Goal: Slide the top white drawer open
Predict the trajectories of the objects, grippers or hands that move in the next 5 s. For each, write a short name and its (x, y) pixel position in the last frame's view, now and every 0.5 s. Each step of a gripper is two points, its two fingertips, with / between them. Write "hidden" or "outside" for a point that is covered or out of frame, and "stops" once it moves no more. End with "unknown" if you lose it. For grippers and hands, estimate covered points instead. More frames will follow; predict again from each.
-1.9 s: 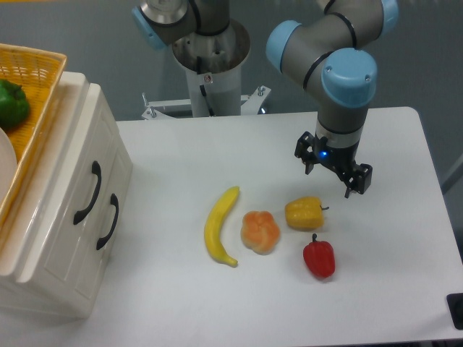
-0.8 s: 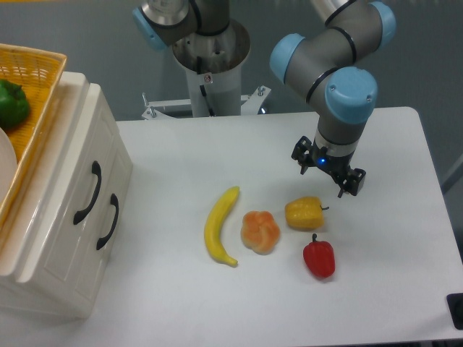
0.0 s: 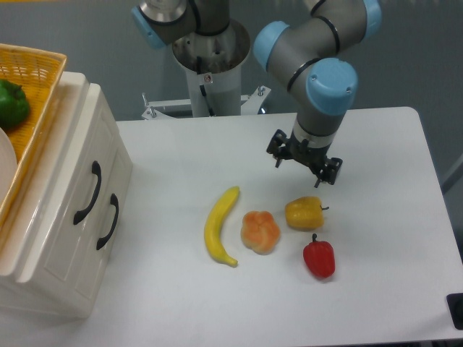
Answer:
gripper: (316, 182)/(280, 164) (281, 186)/(242, 172) (243, 191)/(202, 180) (201, 193)/(159, 185) (185, 195)/(141, 188) (170, 199)/(126, 191) (154, 201)/(110, 191) (145, 204)/(100, 192) (142, 203)/(97, 190) stops

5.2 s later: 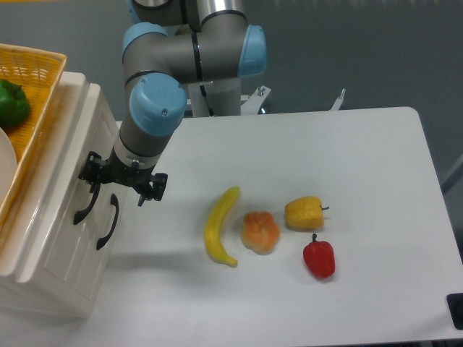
top white drawer with black handle: (64, 188) (64, 188) (64, 188) (64, 188) (65, 188) (69, 189) (73, 190) (78, 192) (84, 193) (89, 194) (94, 195)
gripper: (138, 201)/(95, 189) (138, 201)/(94, 189) (138, 201)/(94, 189) (137, 200)/(93, 187) (142, 199)/(98, 188) (147, 199)/(103, 189) (154, 200)/(110, 190) (165, 200)/(122, 191) (178, 201)/(134, 194) (190, 202)/(147, 197) (202, 203)/(158, 198)

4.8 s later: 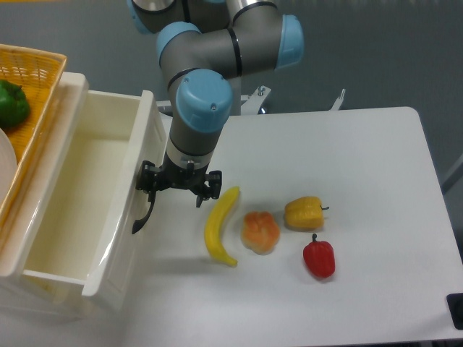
top white drawer with black handle: (92, 195) (96, 196) (100, 196) stops
gripper: (196, 203)/(152, 197) (206, 203)/(162, 199) (214, 202)/(170, 199) (216, 203)/(172, 200) (217, 203)/(174, 200) (216, 204)/(172, 200) (213, 204)/(170, 201) (213, 205)/(171, 201) (220, 203)/(177, 200) (253, 201)/(210, 197) (281, 203)/(238, 195)

